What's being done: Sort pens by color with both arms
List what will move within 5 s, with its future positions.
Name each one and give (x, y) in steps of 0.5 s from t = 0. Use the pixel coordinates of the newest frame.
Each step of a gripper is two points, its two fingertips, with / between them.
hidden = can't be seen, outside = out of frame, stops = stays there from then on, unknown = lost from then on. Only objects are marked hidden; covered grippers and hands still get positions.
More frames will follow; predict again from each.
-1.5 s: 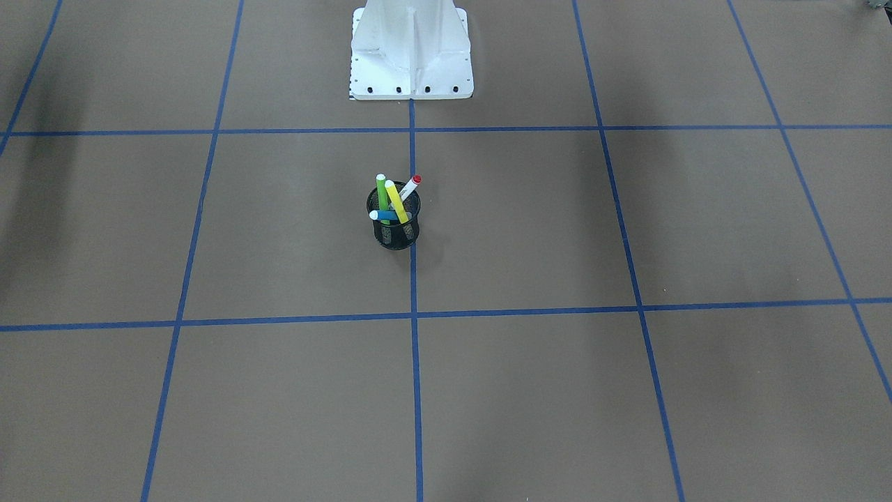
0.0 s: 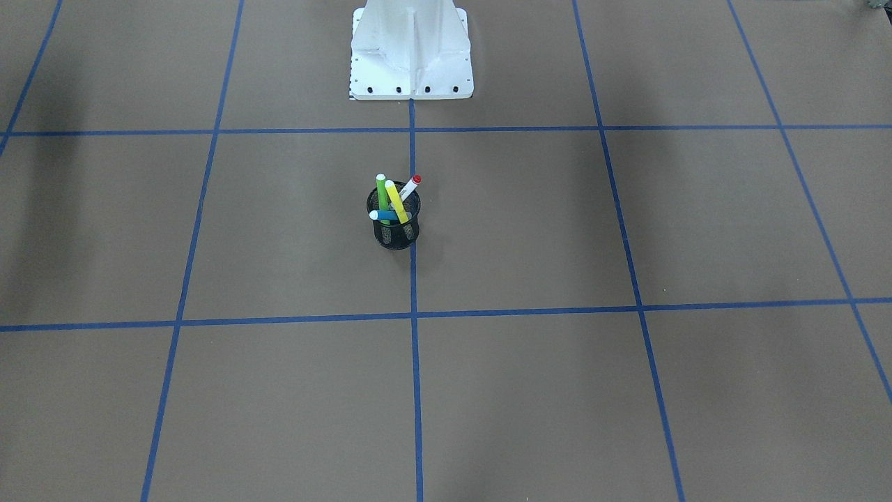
robot's right gripper: outside outside outside outside outside outside (52, 195)/outside (158, 184)/(105, 183) (213, 201)/(160, 203) (260, 225)/(210, 221) (303, 213)/(254, 212)

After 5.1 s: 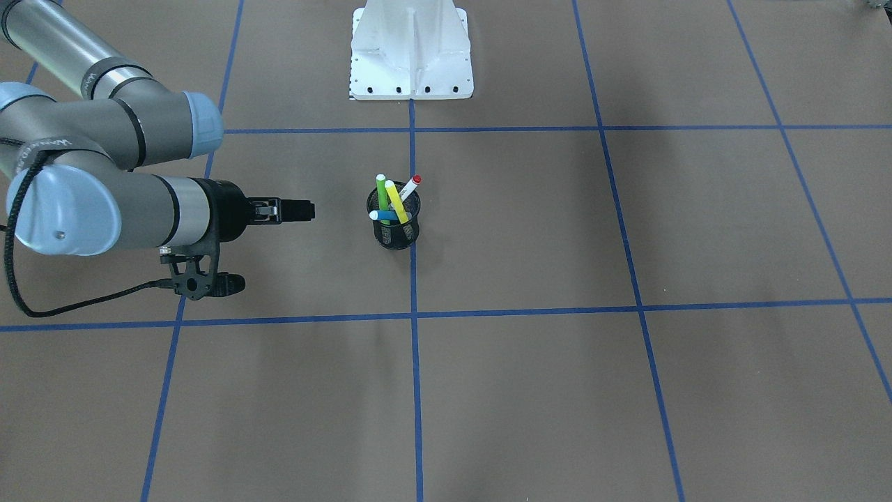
robot's right gripper: (312, 211)/(263, 212) (340, 213)/(292, 221) (363, 209)/(315, 222) (371, 215)/(325, 230) (384, 208)/(338, 226) (393, 210)/(349, 231) (393, 211)/(355, 228) (394, 209)/(361, 224) (390, 210)/(367, 221) (387, 211)/(370, 219) (381, 212)/(373, 216)

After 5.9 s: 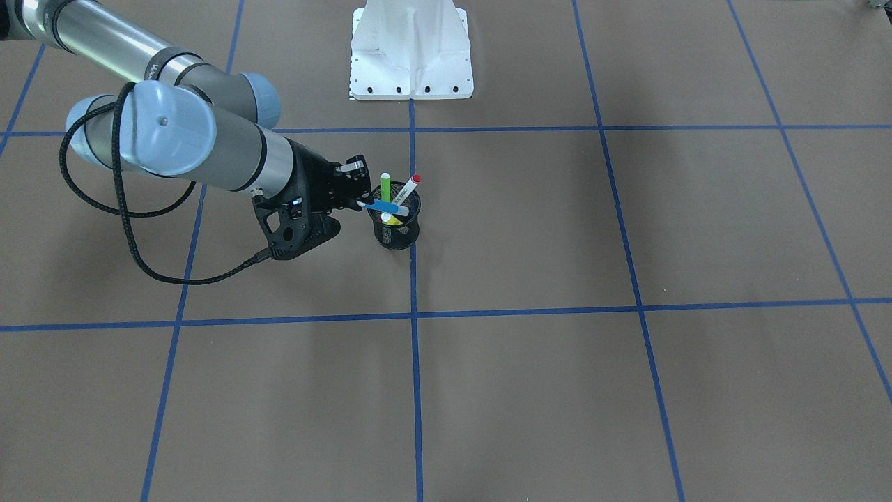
blue pen: (385, 208) (347, 244) (310, 281) (281, 314) (277, 340) (274, 365) (277, 387) (289, 406) (299, 411) (310, 406) (327, 402)
robot's right gripper: (369, 199)/(360, 205) (324, 203)/(314, 209) (264, 229)/(253, 235) (275, 288)/(262, 291) (286, 309)/(273, 309) (268, 341)/(255, 339) (297, 349)/(284, 348) (306, 367)/(293, 368) (296, 387)/(284, 387) (317, 379)/(287, 380) (357, 349)/(294, 359)

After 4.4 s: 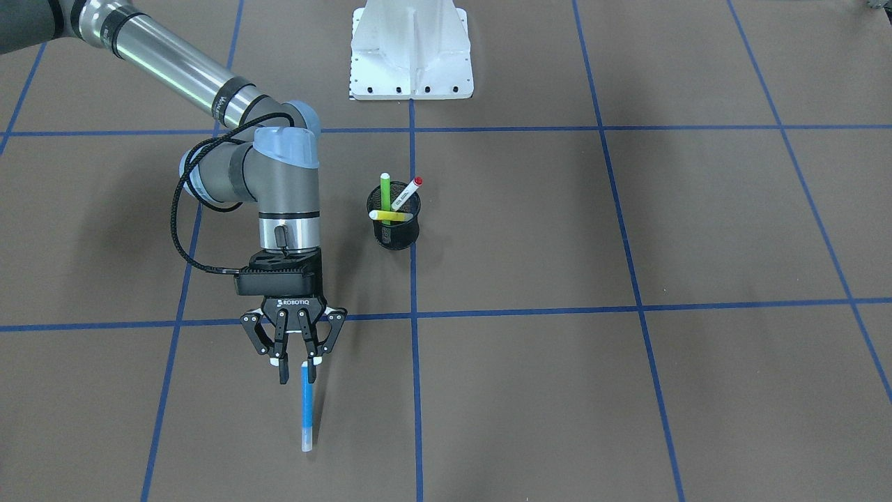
blue pen: (307, 407) (324, 403) (341, 398) stops
robot's left gripper: outside outside outside outside/(861, 122) (779, 156)/(722, 122) (631, 159)/(584, 115) (542, 149)/(498, 109) (494, 152)/(451, 116) (467, 168)/(428, 133) (449, 181)/(409, 147) (438, 190)/(402, 159)
robot's right gripper: (310, 382)/(286, 383) (355, 352)/(294, 360) (313, 347)/(248, 362) (174, 367)/(107, 380) (41, 366)/outside outside outside (42, 273)/outside (78, 266)/(10, 279) (90, 265)/(23, 279) (91, 265)/(24, 279)

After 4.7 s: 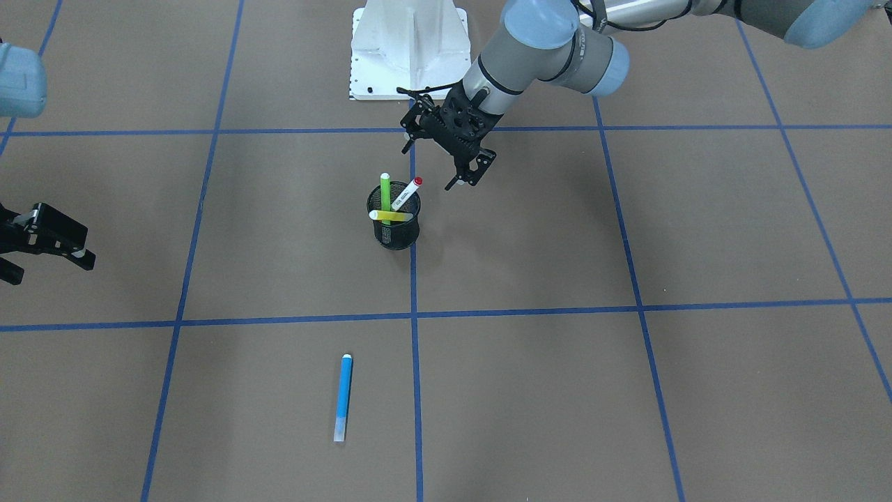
red and white marker: (400, 204) (400, 204) (400, 204) (400, 204) (400, 204) (400, 203) (397, 200) (406, 196) (415, 193) (424, 190) (439, 233)
green pen: (386, 205) (386, 205) (386, 205) (386, 205) (386, 205) (386, 205) (381, 218) (383, 222) (385, 226) stops
robot's left gripper: (445, 187)/(406, 153) (435, 190)/(401, 162) (429, 194)/(400, 169) (424, 195)/(400, 174) (424, 196)/(402, 178) (420, 193)/(408, 183) (415, 186)/(408, 180) (421, 178)/(413, 172) (443, 181)/(435, 174) (446, 172)/(438, 164) (465, 205)/(455, 199)

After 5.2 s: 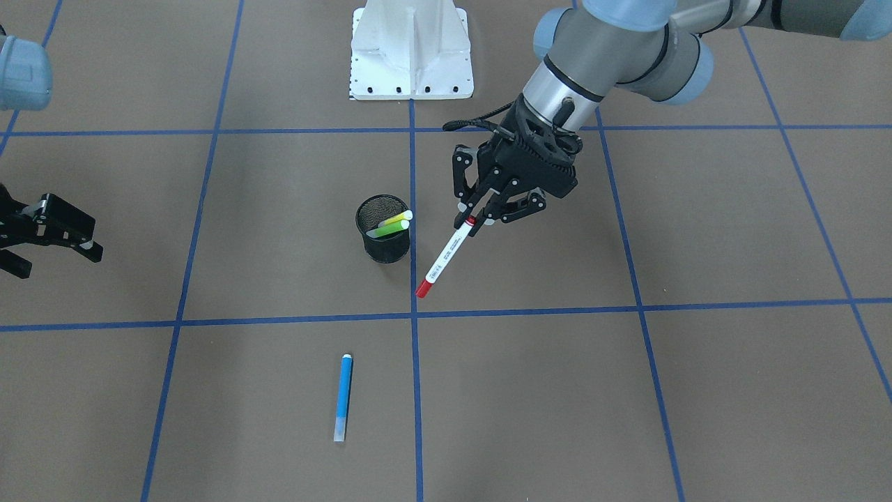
red and white marker: (446, 257) (429, 297) (411, 338) (404, 361) (406, 370) stops
robot's left gripper: (468, 234)/(457, 229) (458, 288)/(447, 285) (425, 318)/(414, 316) (403, 341)/(393, 340) (413, 352)/(403, 351) (416, 351)/(399, 350) (434, 343)/(377, 340) (464, 340)/(401, 337) (569, 334)/(504, 330) (652, 315)/(591, 308) (677, 303)/(618, 295)
robot's right gripper: (98, 257)/(31, 272) (96, 256)/(29, 272) (93, 257)/(25, 273) (89, 258)/(21, 274) (88, 259)/(20, 275) (88, 259)/(19, 275) (88, 260)/(19, 275) (89, 259)/(20, 278) (104, 257)/(38, 277) (177, 257)/(112, 274) (268, 248)/(203, 258)

